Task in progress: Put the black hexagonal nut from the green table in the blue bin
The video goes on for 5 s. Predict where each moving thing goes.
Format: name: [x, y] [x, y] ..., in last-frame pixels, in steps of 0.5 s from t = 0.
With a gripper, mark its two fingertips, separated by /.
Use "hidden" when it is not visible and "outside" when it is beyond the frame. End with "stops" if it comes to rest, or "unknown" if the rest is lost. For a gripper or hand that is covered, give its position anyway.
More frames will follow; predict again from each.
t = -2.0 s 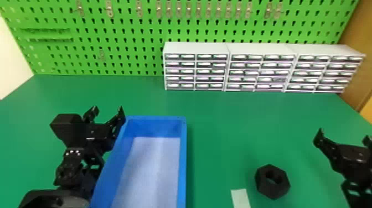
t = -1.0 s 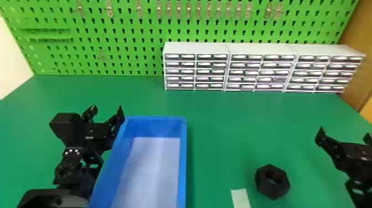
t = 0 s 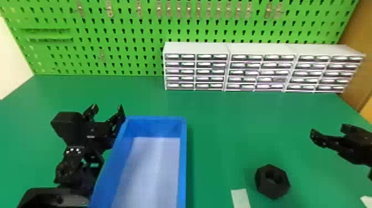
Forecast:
robot's right gripper: [310, 130]/[339, 126] [306, 143]/[330, 134] [296, 158]/[315, 147] [297, 165]/[316, 153] [301, 168]/[323, 157] [302, 170]/[324, 158] [301, 172]/[323, 160] [293, 175]/[313, 164] [290, 174]/[310, 163] [285, 173]/[303, 162] [277, 174]/[293, 164]

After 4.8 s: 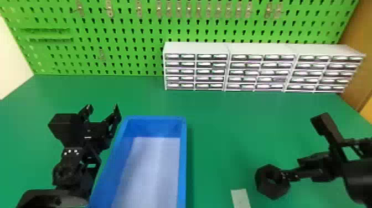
robot's right gripper: [279, 174]/[296, 163] [276, 174]/[293, 163] [277, 173]/[293, 163] [278, 171]/[295, 161] [282, 169]/[300, 158] [277, 168]/[295, 157] [273, 173]/[290, 162] [267, 179]/[283, 168] [266, 183]/[278, 176] [268, 181]/[274, 177] [269, 176]/[274, 173]

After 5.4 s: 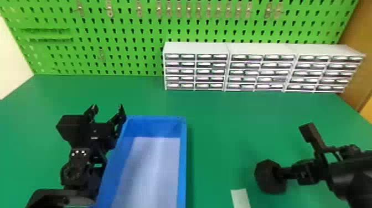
black hexagonal nut: [270, 177] [270, 170] [270, 156] [265, 134] [248, 123] [226, 123] [203, 128] [181, 139] [163, 151] [152, 166] [145, 176]
robot's right gripper: [268, 176]/[271, 174] [269, 173]/[272, 172] [266, 154]/[269, 153] [263, 130]/[266, 129] [248, 118]/[250, 117] [222, 121]/[224, 119] [201, 124]/[203, 122] [180, 133]/[182, 130] [156, 149]/[159, 146] [148, 158]/[151, 155] [151, 164]/[161, 150]

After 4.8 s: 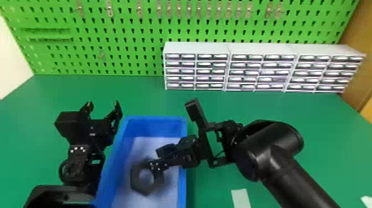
black hexagonal nut: [147, 177] [141, 175] stops
robot's left gripper: [92, 103]/[116, 102] [92, 102]/[116, 102] [92, 103]/[116, 102] [92, 103]/[116, 103] [91, 104]/[116, 103] [91, 106]/[116, 105] [92, 106]/[116, 105] [91, 108]/[115, 106] [93, 109]/[116, 108] stops
robot's right gripper: [147, 165]/[154, 154] [160, 157]/[172, 142] [203, 120]/[217, 111] [233, 99]/[253, 94] [263, 95]/[288, 95] [284, 105]/[315, 107] [284, 123]/[315, 125] [278, 129]/[309, 131] stops

